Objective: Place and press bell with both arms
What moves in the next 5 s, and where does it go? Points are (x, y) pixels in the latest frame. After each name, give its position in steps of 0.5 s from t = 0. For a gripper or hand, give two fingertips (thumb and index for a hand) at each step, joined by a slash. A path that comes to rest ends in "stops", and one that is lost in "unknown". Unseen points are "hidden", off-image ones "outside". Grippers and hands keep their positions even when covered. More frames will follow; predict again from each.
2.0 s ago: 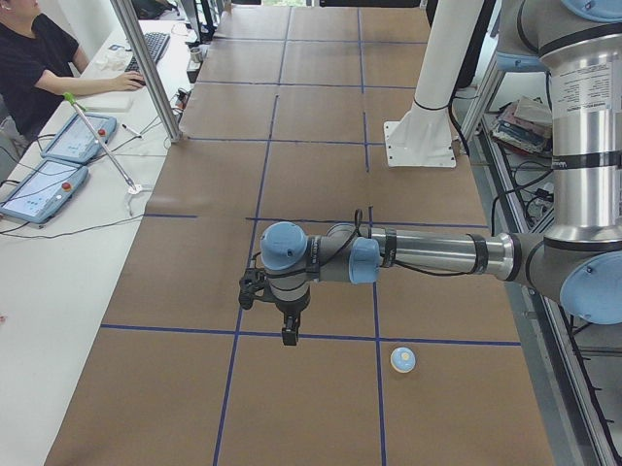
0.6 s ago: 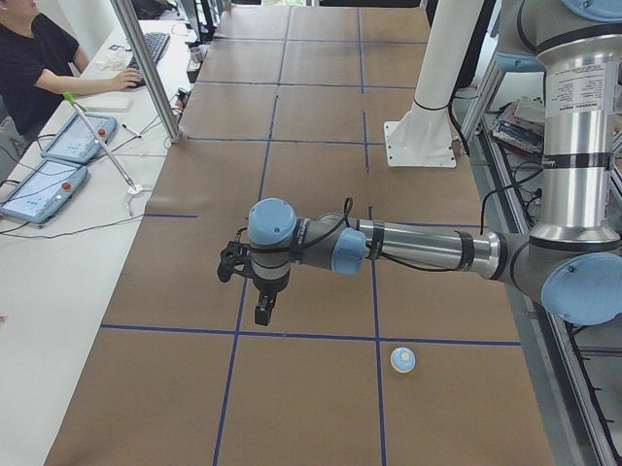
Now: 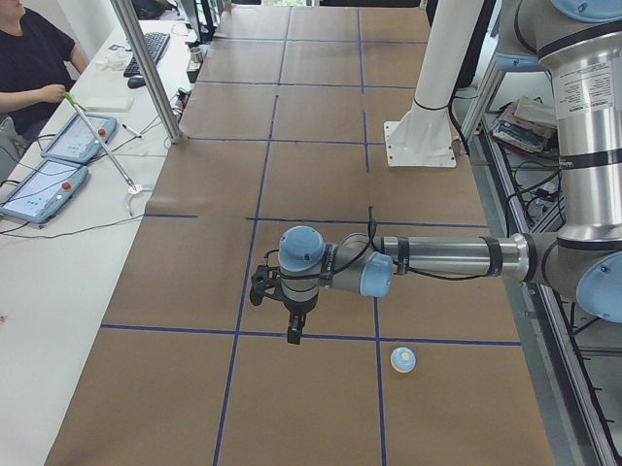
human hand (bare wrist) on the left: (62, 88)/(67, 93) (27, 91)/(33, 96) outside outside outside outside outside outside outside outside outside
human hand (with wristwatch) on the right: outside (47, 53)/(50, 60) outside outside outside (54, 100)/(64, 98) (43, 92)/(50, 93) (28, 82)/(32, 86) (15, 74)/(17, 80) (16, 76)/(17, 83) (17, 78)/(18, 87)
robot's left gripper: (296, 337)/(303, 304) (336, 348)/(341, 317) (363, 354)/(369, 324) (377, 369)/(381, 338) (383, 373)/(389, 342) (392, 375)/(398, 345) (400, 375)/(405, 344) (402, 377)/(407, 346) stops

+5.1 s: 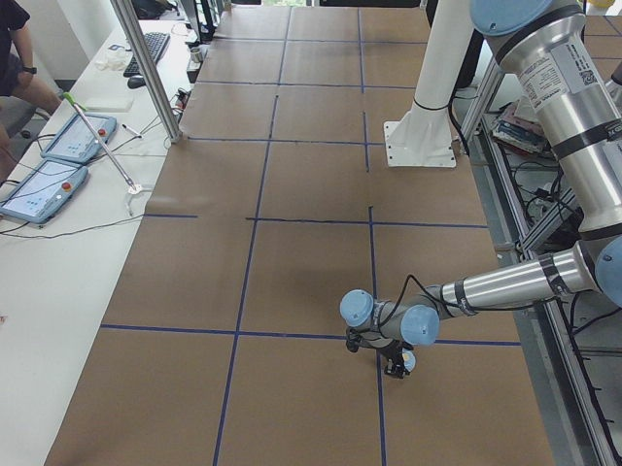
small blue and cream bell: (403, 360) (384, 344) (365, 329) (319, 291) (297, 241) (274, 190) (273, 164) (278, 146) (283, 131) (285, 134) (287, 135)
human hand (with wristwatch) on the right: (17, 79)/(18, 87) (18, 88)/(21, 95) (19, 97)/(24, 103) (24, 70)/(28, 77) (38, 65)/(44, 71) (53, 60)/(60, 65) (47, 48)/(55, 54) (35, 34)/(43, 42) (17, 25)/(23, 34) (14, 20)/(21, 29) (14, 20)/(21, 28)
robot's left gripper: (405, 373)/(409, 349) (399, 361)/(403, 340) (369, 340)/(373, 319) (320, 305)/(325, 284) (274, 252)/(279, 234) (270, 197)/(273, 182) (282, 164)/(282, 152) (283, 142)/(281, 132) (289, 138)/(287, 128) (292, 141)/(290, 131) (292, 142)/(290, 132)

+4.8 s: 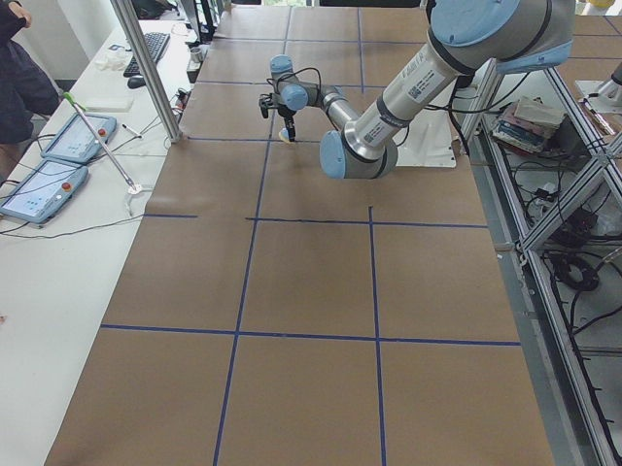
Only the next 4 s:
small blue and cream bell: (287, 135) (287, 135) (287, 135) (287, 135) (290, 133) (302, 123) stops
human hand (with wristwatch) on the right: (18, 16)/(26, 24) (11, 23)/(18, 31) (9, 26)/(16, 34) (9, 28)/(16, 36) (16, 26)/(24, 35) (18, 26)/(26, 33) (20, 34)/(31, 42) (22, 40)/(34, 48) outside

